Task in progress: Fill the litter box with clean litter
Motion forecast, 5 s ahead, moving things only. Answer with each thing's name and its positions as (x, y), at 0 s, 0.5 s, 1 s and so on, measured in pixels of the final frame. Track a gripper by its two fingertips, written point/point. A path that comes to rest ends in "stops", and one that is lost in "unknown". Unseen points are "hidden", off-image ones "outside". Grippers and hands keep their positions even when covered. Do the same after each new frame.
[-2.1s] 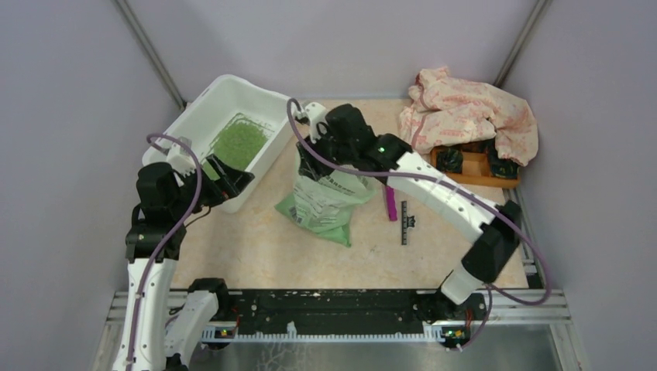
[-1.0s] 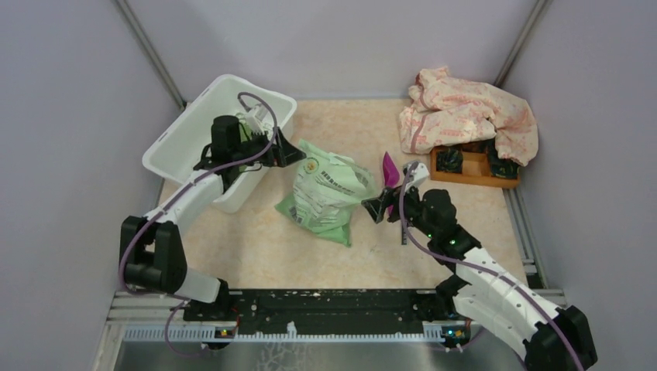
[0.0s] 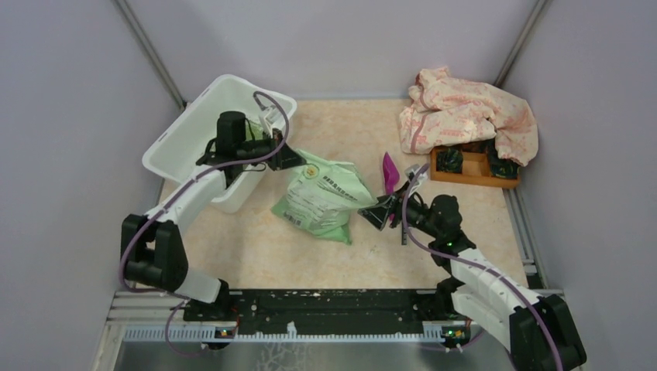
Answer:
green litter bag: (323, 196) (324, 175) (323, 180) (320, 184) (320, 185) (321, 193) (319, 203) (315, 204) (316, 194) (323, 191) (321, 211)
robot's left gripper: (306, 160)/(306, 160) (302, 149)/(302, 149) (298, 150)/(298, 150) (290, 151)/(290, 151) (276, 141)/(276, 141) (278, 161)/(278, 161) (282, 180)/(282, 180) (282, 183)/(282, 183) (282, 154)/(282, 154) (285, 176)/(285, 176) (281, 208)/(282, 208)
robot's right gripper: (359, 208)/(371, 199) (360, 208)/(371, 195) (361, 196)/(373, 179) (353, 200)/(352, 186) (357, 193)/(357, 192) (358, 200)/(358, 200) (355, 211)/(358, 205) (347, 207)/(347, 206) (348, 173)/(348, 173) (351, 186)/(351, 186) (353, 219)/(353, 219)

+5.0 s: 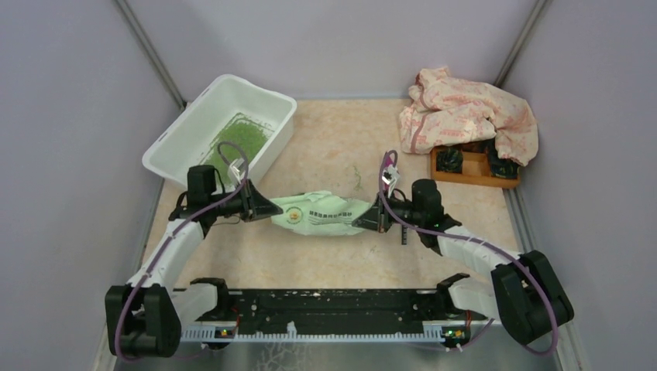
green litter bag: (320, 213) (322, 219) (321, 219) (321, 219) (319, 221) (319, 232) (318, 239) stops
robot's left gripper: (281, 210)/(282, 210) (278, 222)/(279, 221) (277, 223)/(283, 217) (285, 218)/(285, 218) (283, 219)/(283, 219) (274, 243)/(274, 243) (268, 238)/(268, 238) (265, 217)/(266, 217) (299, 240)/(299, 240) (312, 244)/(312, 244) (305, 257)/(305, 257)
robot's right gripper: (353, 222)/(354, 222) (353, 235)/(355, 233) (352, 233)/(352, 232) (351, 228)/(351, 227) (352, 234)/(352, 234) (357, 255)/(357, 255) (357, 260)/(357, 260) (357, 260)/(357, 260) (356, 260)/(356, 260) (355, 257)/(356, 257) (358, 254)/(358, 254)

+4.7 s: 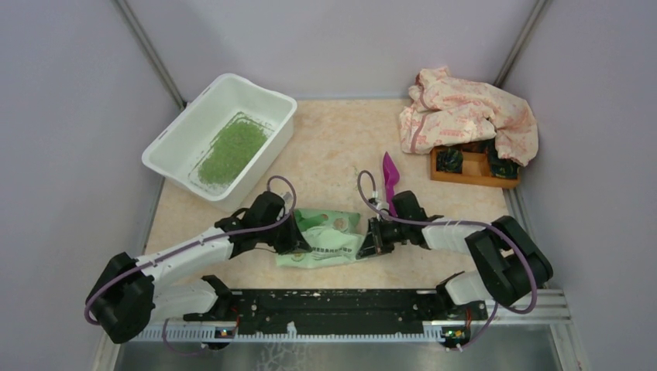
green litter bag: (319, 239) (321, 239) (323, 235) (324, 234) (324, 234) (325, 234) (322, 232) (320, 231) (319, 231) (319, 228) (319, 220)
robot's left gripper: (310, 248)/(310, 248) (301, 266)/(301, 266) (301, 269)/(301, 269) (306, 242)/(306, 242) (299, 259)/(299, 259) (301, 260)/(301, 260) (299, 258)/(299, 258) (296, 256)/(296, 256) (296, 257)/(296, 257) (293, 255)/(293, 255) (286, 245)/(286, 245)
robot's right gripper: (357, 256)/(357, 256) (359, 253)/(359, 253) (363, 245)/(364, 245) (358, 250)/(358, 250) (362, 241)/(370, 238) (361, 234)/(367, 230) (359, 241)/(374, 233) (356, 254)/(366, 247) (348, 254)/(356, 247) (356, 244)/(356, 244) (353, 230)/(353, 230)

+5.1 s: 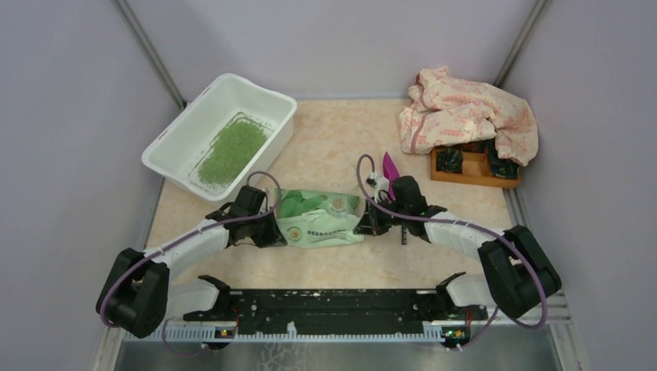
green litter bag: (319, 218) (318, 213) (318, 209) (319, 196) (318, 185) (320, 194) (327, 213) stops
robot's left gripper: (285, 242)/(285, 242) (275, 211)/(289, 208) (278, 217)/(294, 214) (267, 199)/(284, 199) (267, 200)/(284, 200) (278, 192)/(292, 190) (317, 216)/(328, 214) (335, 226)/(346, 224) (327, 232)/(339, 231) stops
robot's right gripper: (354, 230)/(354, 230) (356, 221)/(357, 220) (353, 213)/(353, 213) (354, 186)/(354, 186) (352, 172)/(352, 172) (354, 184)/(354, 184) (363, 208)/(364, 208) (365, 213)/(365, 213) (368, 213)/(371, 213) (355, 209)/(358, 207) (355, 221)/(357, 220)

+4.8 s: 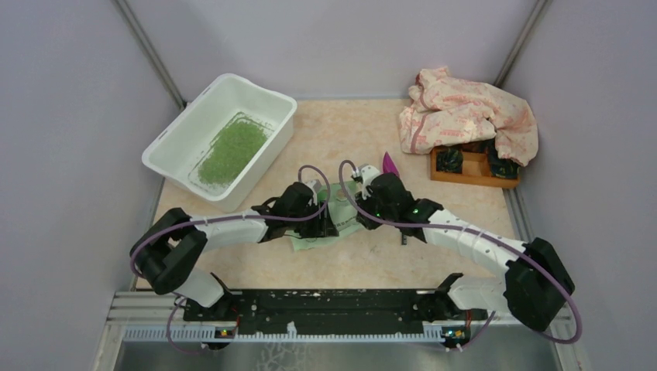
robot's left gripper: (325, 234)/(337, 233) (326, 233)/(339, 233) (329, 233)/(341, 232) (329, 233)/(341, 232) (327, 233)/(339, 232) (326, 233)/(338, 232) (323, 234)/(337, 233) (321, 227)/(336, 228) (319, 222)/(335, 223) (317, 221)/(333, 222) (315, 218)/(332, 220)
robot's right gripper: (357, 218)/(358, 217) (361, 224)/(362, 223) (356, 223)/(358, 222) (341, 229)/(343, 228) (346, 223)/(348, 223) (359, 215)/(361, 214) (368, 206)/(372, 205) (399, 217)/(415, 219) (408, 222)/(420, 227) (404, 217)/(413, 221) (408, 217)/(417, 221)

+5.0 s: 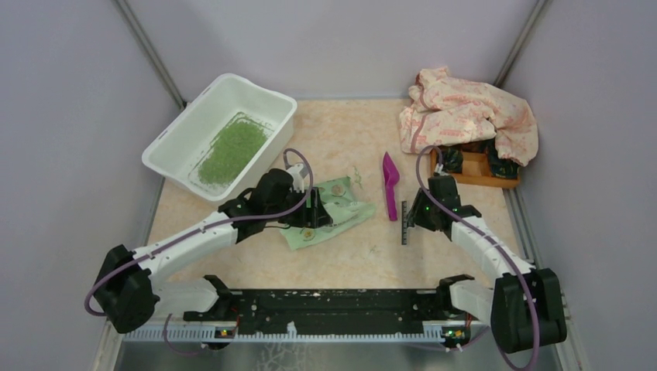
black and white bag clip: (406, 222) (404, 220) (401, 215) (396, 200) (378, 200) (362, 211) (357, 214) (356, 217) (357, 221) stops
robot's left gripper: (315, 218)/(332, 220) (314, 218)/(331, 219) (316, 219)/(332, 220) (324, 218)/(339, 219) (341, 212)/(351, 215) (350, 205)/(358, 211) (354, 201)/(356, 203) (355, 203)/(355, 203) (355, 209)/(355, 209) stops
robot's right gripper: (408, 217)/(417, 221) (409, 221)/(416, 224) (407, 215)/(408, 215) (414, 195)/(415, 195) (385, 199)/(386, 199) (368, 210)/(368, 210) (364, 212)/(364, 212) (363, 218)/(367, 215) (364, 219)/(368, 212) (363, 220)/(366, 215) (363, 221)/(366, 217)

